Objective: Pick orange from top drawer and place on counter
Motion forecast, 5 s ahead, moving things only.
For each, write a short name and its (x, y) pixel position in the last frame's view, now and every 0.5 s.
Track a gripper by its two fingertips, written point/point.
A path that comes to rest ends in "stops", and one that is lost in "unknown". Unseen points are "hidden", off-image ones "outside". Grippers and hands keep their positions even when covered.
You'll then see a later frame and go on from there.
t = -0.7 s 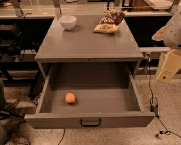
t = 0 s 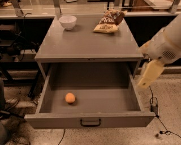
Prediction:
robot gripper: (138, 89)/(139, 50) (117, 90)/(122, 58) (95, 91)/(105, 66) (94, 93)/(103, 67) (89, 99)/(97, 71) (83, 101)/(90, 74) (77, 104)/(83, 77) (72, 106)/(79, 79) (67, 108)/(74, 80) (65, 109)/(71, 82) (64, 109)/(69, 84)

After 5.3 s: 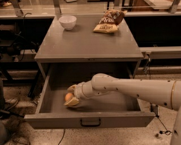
orange: (70, 98) (74, 94) (82, 86) (91, 75) (94, 71) (92, 62) (90, 53) (89, 43) (88, 39) stops
robot gripper: (64, 105)/(68, 90) (69, 100)/(71, 89) (77, 91)/(79, 81) (87, 81)/(87, 70) (89, 77)/(90, 66) (87, 68)/(88, 57) (85, 58)/(87, 49) (84, 47)/(86, 40) (82, 42)/(85, 36) (82, 41)/(85, 36) (82, 40)/(85, 35)

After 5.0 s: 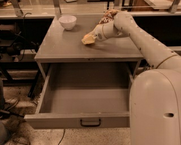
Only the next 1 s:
robot gripper: (82, 40)/(85, 35) (82, 42)/(87, 34) (81, 46)/(93, 30)

